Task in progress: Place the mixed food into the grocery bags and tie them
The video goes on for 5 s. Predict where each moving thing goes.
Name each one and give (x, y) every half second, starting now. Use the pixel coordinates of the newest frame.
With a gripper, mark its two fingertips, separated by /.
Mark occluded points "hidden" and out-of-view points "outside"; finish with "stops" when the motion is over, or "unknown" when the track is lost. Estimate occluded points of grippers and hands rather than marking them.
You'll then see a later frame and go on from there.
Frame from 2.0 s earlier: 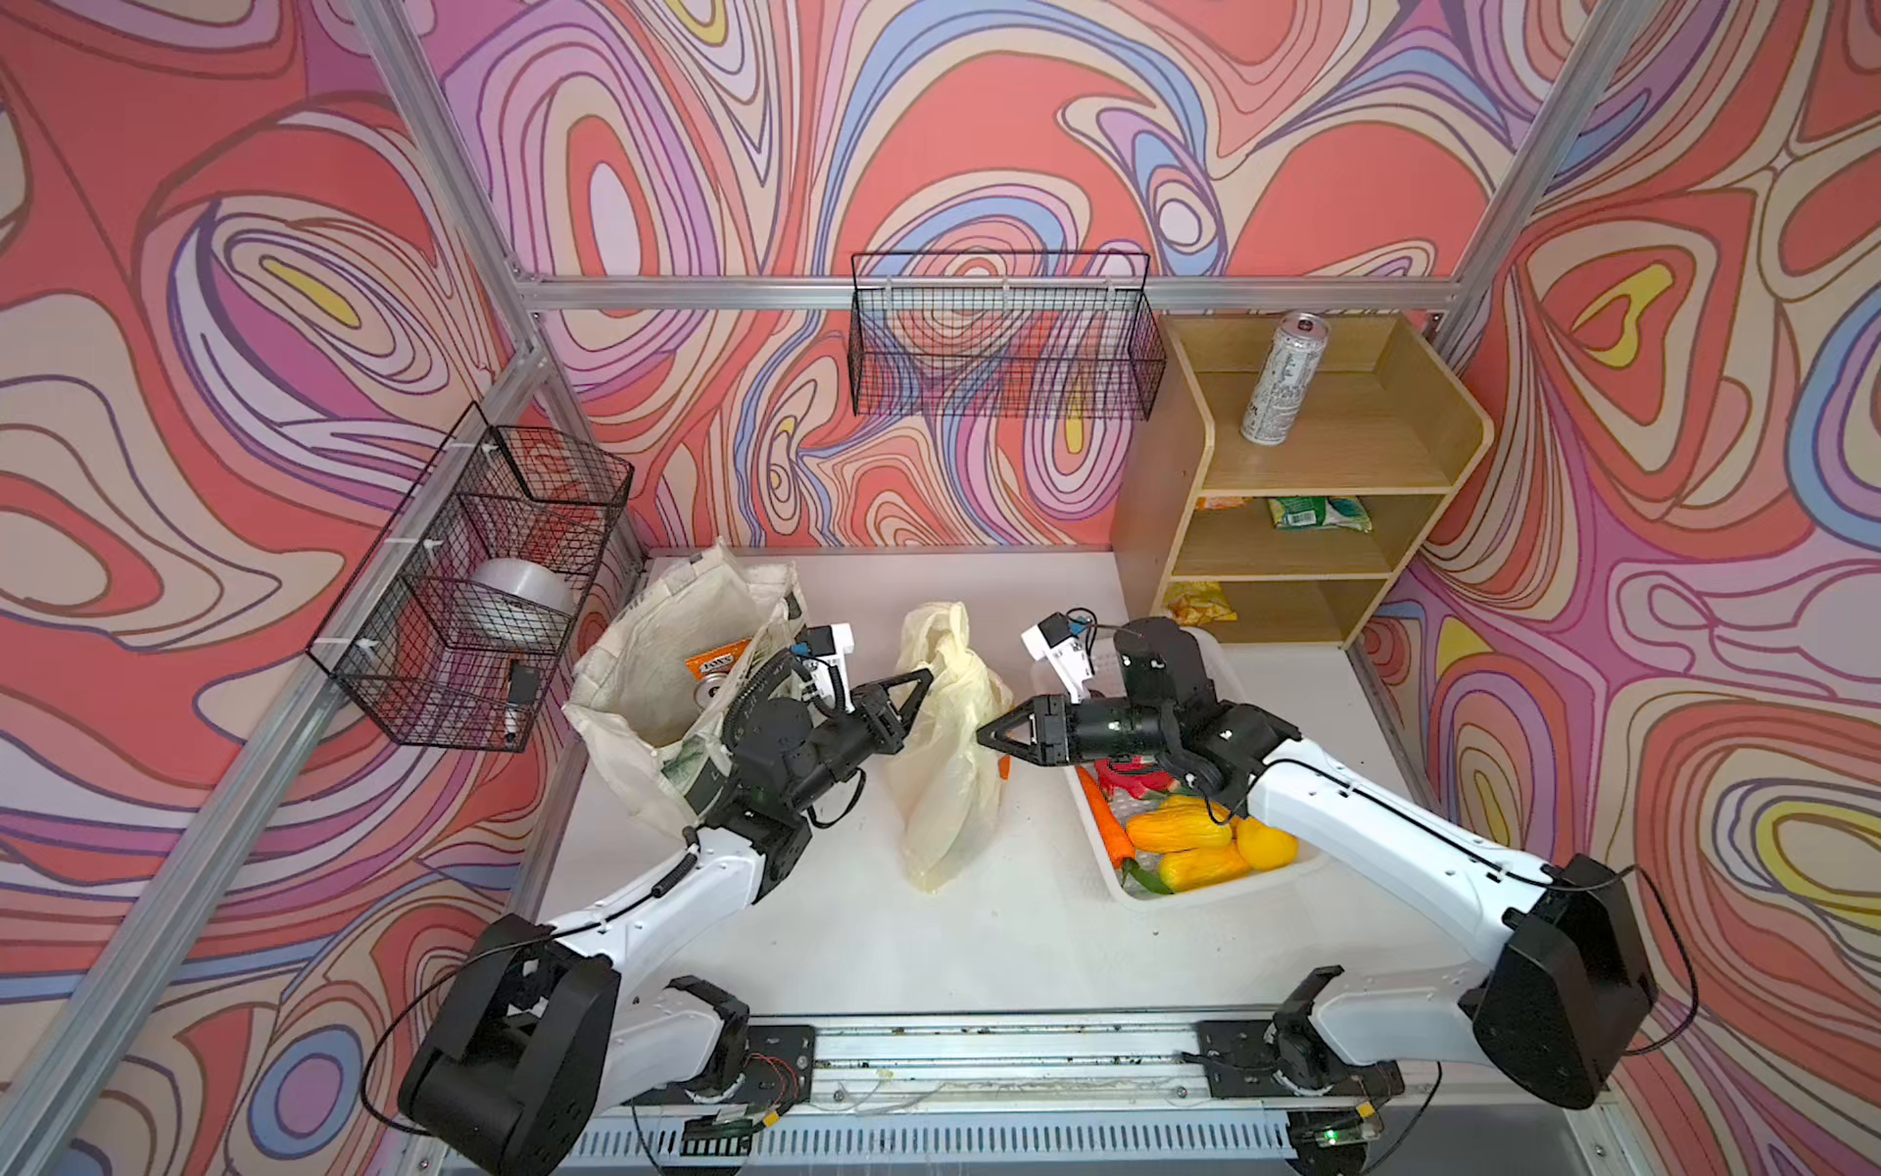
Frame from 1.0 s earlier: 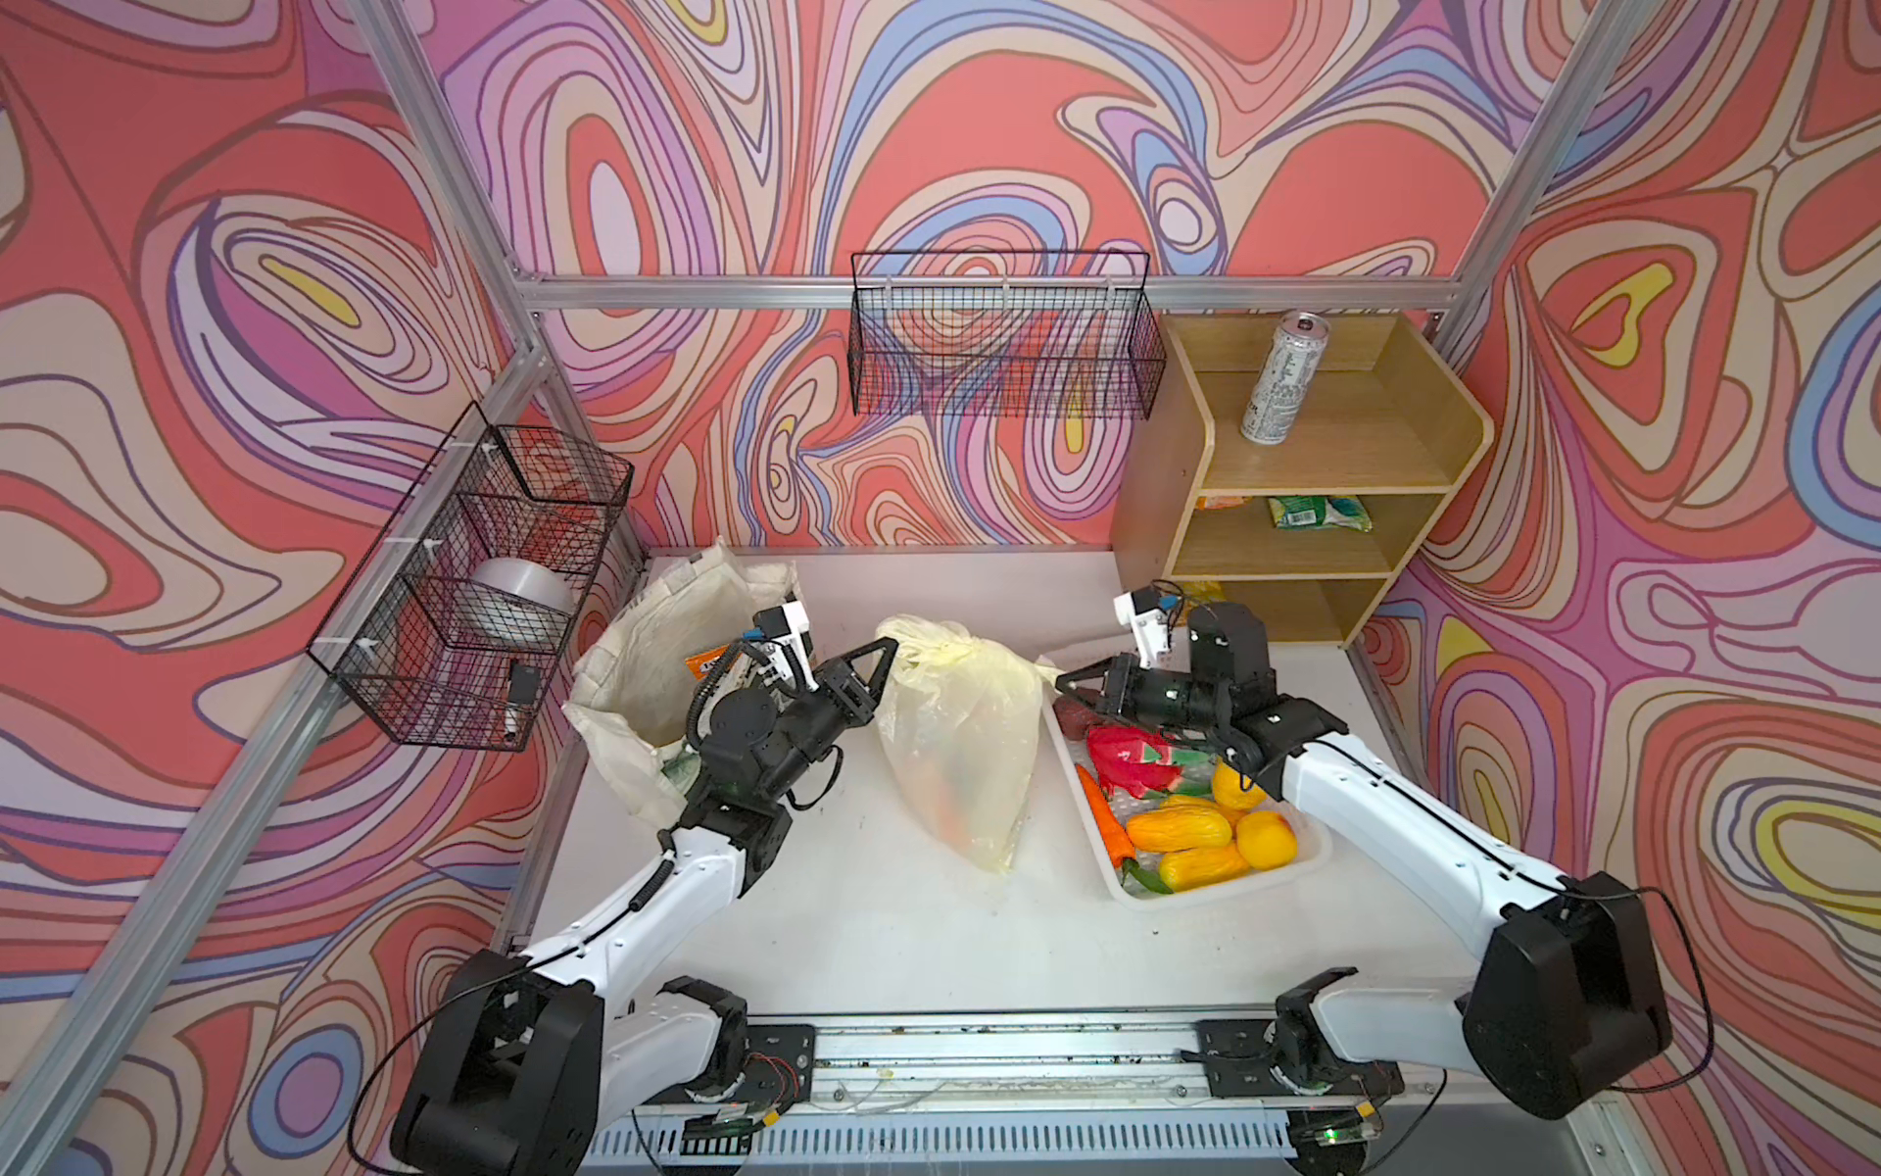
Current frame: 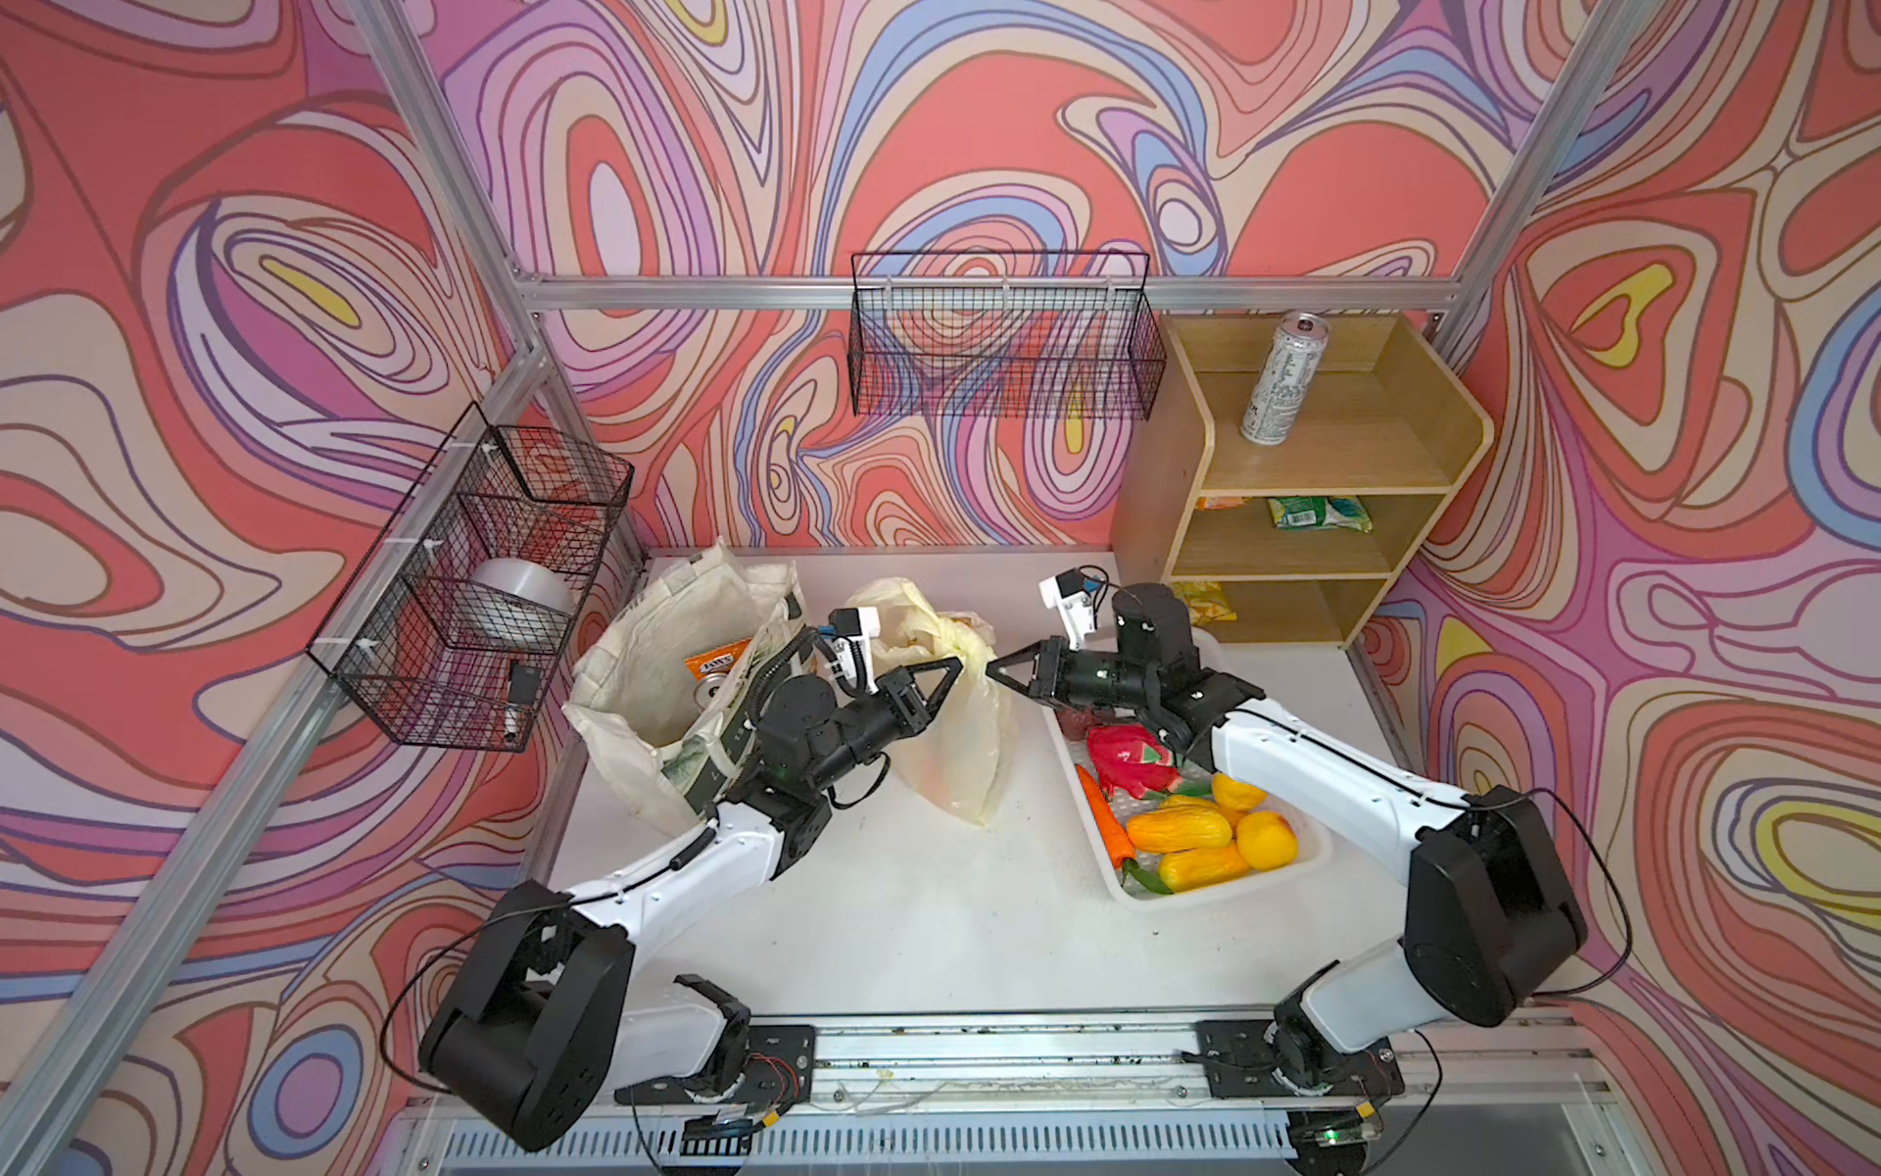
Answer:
robot's left gripper: (956, 668)/(956, 668) (829, 635)/(829, 635) (833, 666)/(833, 666) (829, 608)/(829, 608) (948, 586)/(948, 586) (937, 592)/(956, 586) (868, 612)/(916, 611) (895, 679)/(953, 694) (908, 664)/(964, 690) (924, 656)/(976, 685) (966, 663)/(966, 663)
robot's right gripper: (989, 668)/(990, 668) (1080, 657)/(1081, 657) (1129, 674)/(1129, 675) (1111, 622)/(1111, 622) (960, 613)/(961, 613) (948, 648)/(948, 648) (964, 648)/(965, 648) stops

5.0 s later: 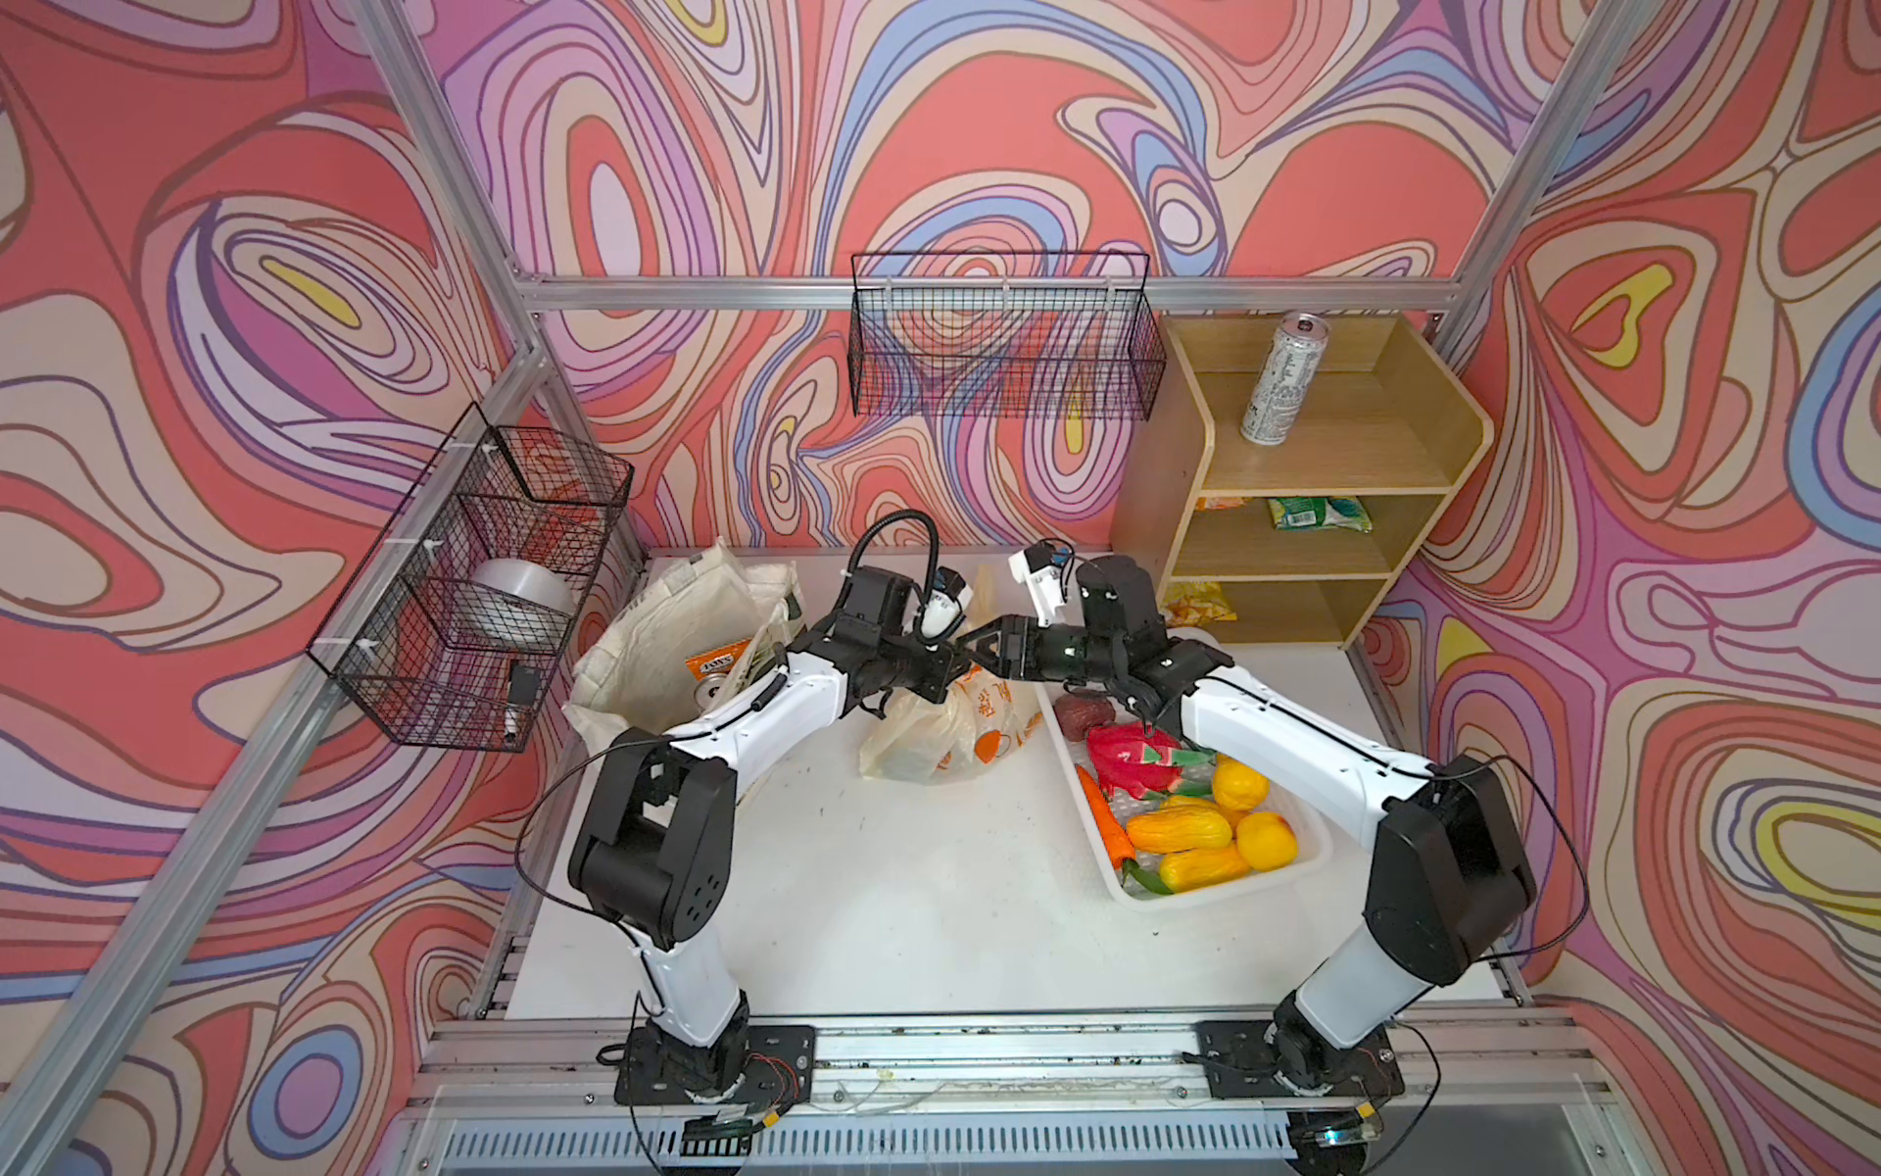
pale yellow plastic bag: (952, 711) (913, 567) (848, 440) (777, 422) (767, 446) (805, 506) (867, 540) (924, 565) (944, 601) (955, 618) (958, 644)
cream floral tote bag: (685, 688) (694, 693) (708, 700) (708, 700) (737, 701) (849, 715) (919, 727) (928, 733) stops
robot's left gripper: (966, 663)/(966, 664) (935, 546)/(937, 546) (761, 383)/(762, 383) (726, 373)/(727, 373) (735, 389)/(737, 389) (765, 462)/(766, 463) (822, 480)/(823, 480) (901, 517)/(902, 517) (886, 612)/(888, 612) (935, 659)/(936, 660) (952, 689)/(953, 690)
robot's right gripper: (959, 643)/(977, 645) (1051, 572)/(1078, 579) (910, 662)/(941, 672) (743, 662)/(778, 672) (769, 687)/(771, 687) (893, 624)/(894, 624) (915, 654)/(916, 654) (947, 669)/(948, 669) (1000, 666)/(1001, 666) (999, 658)/(1000, 658) (1022, 667)/(1023, 667)

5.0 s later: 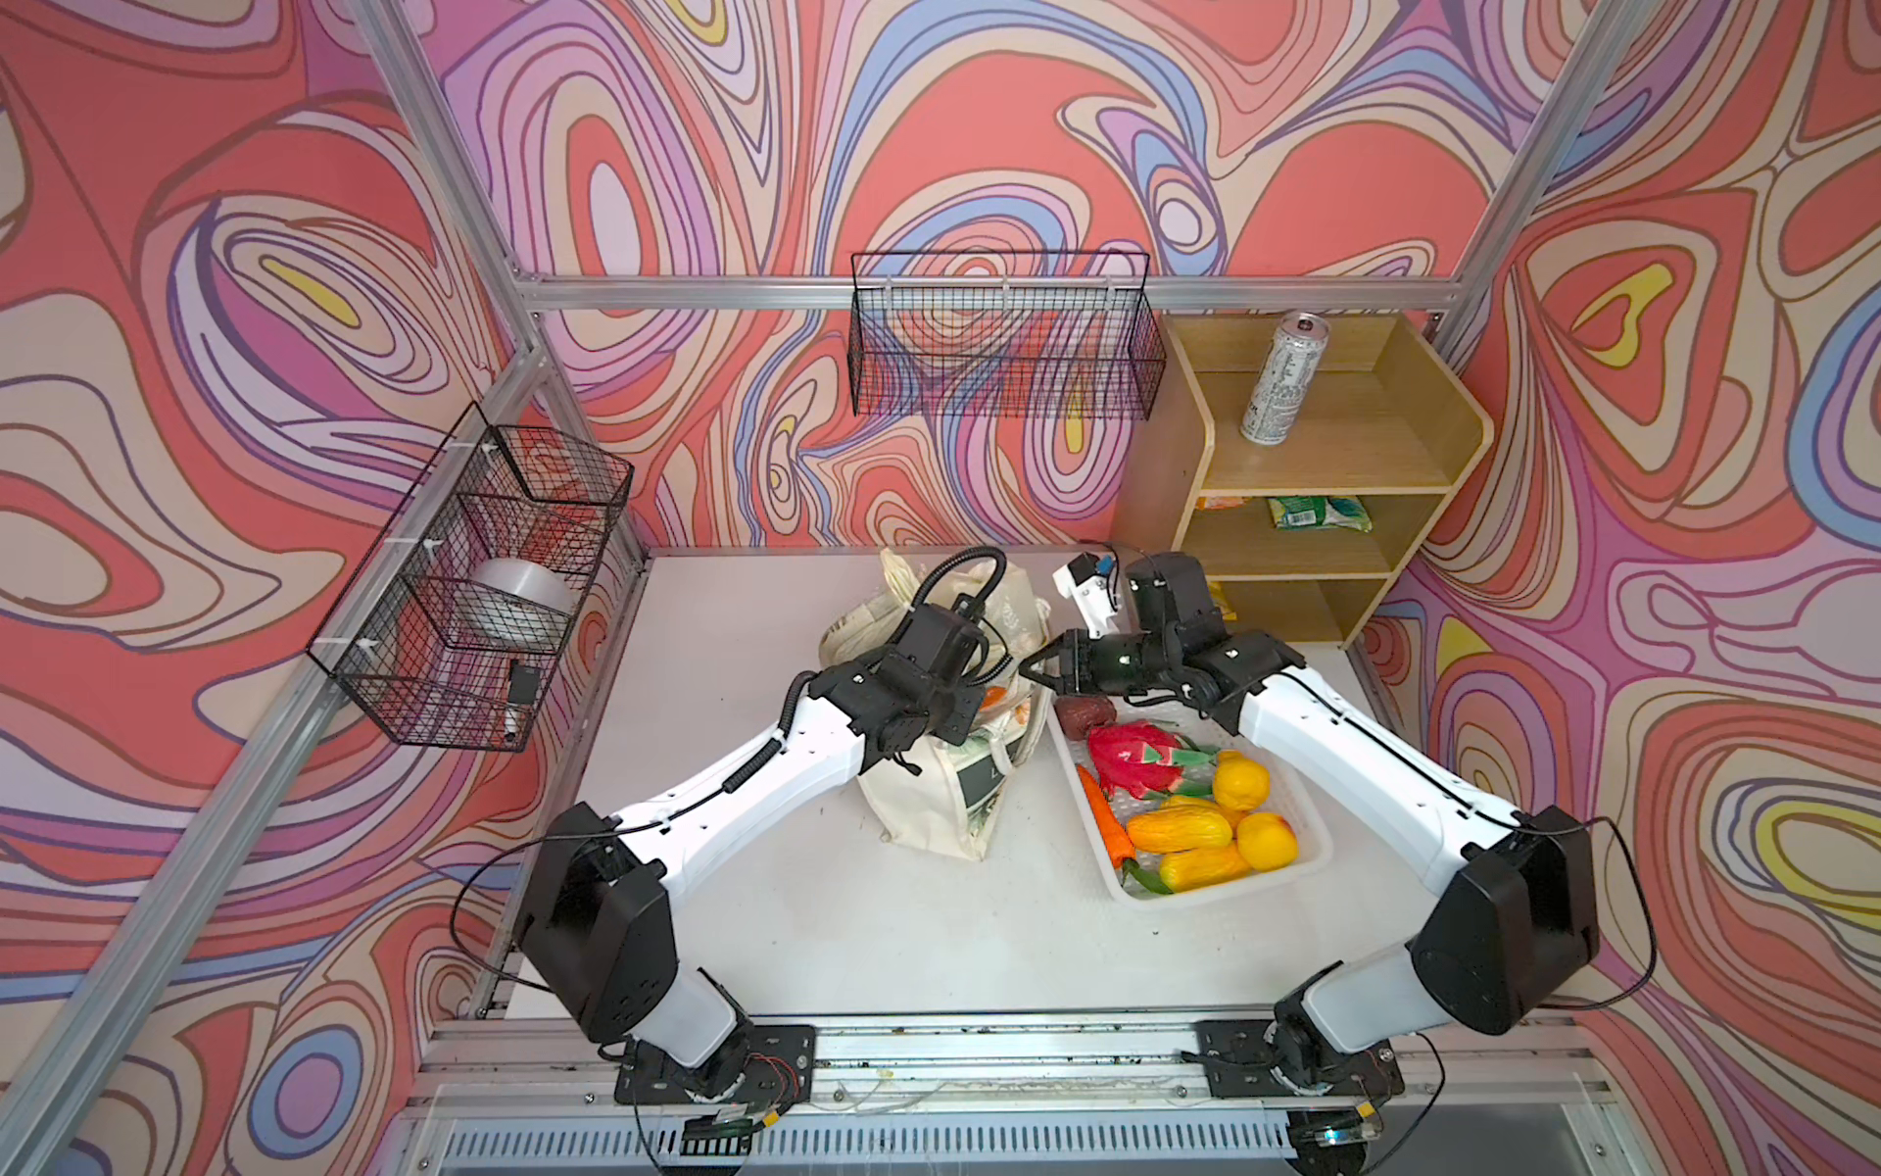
cream floral tote bag: (937, 723) (940, 723) (937, 717) (937, 714) (936, 704) (932, 682) stops
robot's left gripper: (952, 689)/(953, 690) (966, 716)/(967, 717) (919, 644)/(993, 667) (782, 607)/(860, 605) (860, 649)/(884, 647) (920, 630)/(921, 630) (867, 641)/(867, 641) (867, 642)/(871, 641) (778, 608)/(852, 591) (696, 699)/(777, 689) (695, 739)/(767, 726)
robot's right gripper: (1022, 667)/(1023, 667) (1025, 672)/(1026, 672) (1026, 662)/(1027, 662) (1026, 662)/(1027, 662) (1017, 655)/(1018, 655) (964, 623)/(965, 623) (1014, 646)/(1015, 647) (1012, 640)/(1015, 641) (1082, 586)/(1134, 603) (1202, 651)/(1278, 673) (1215, 669)/(1288, 686)

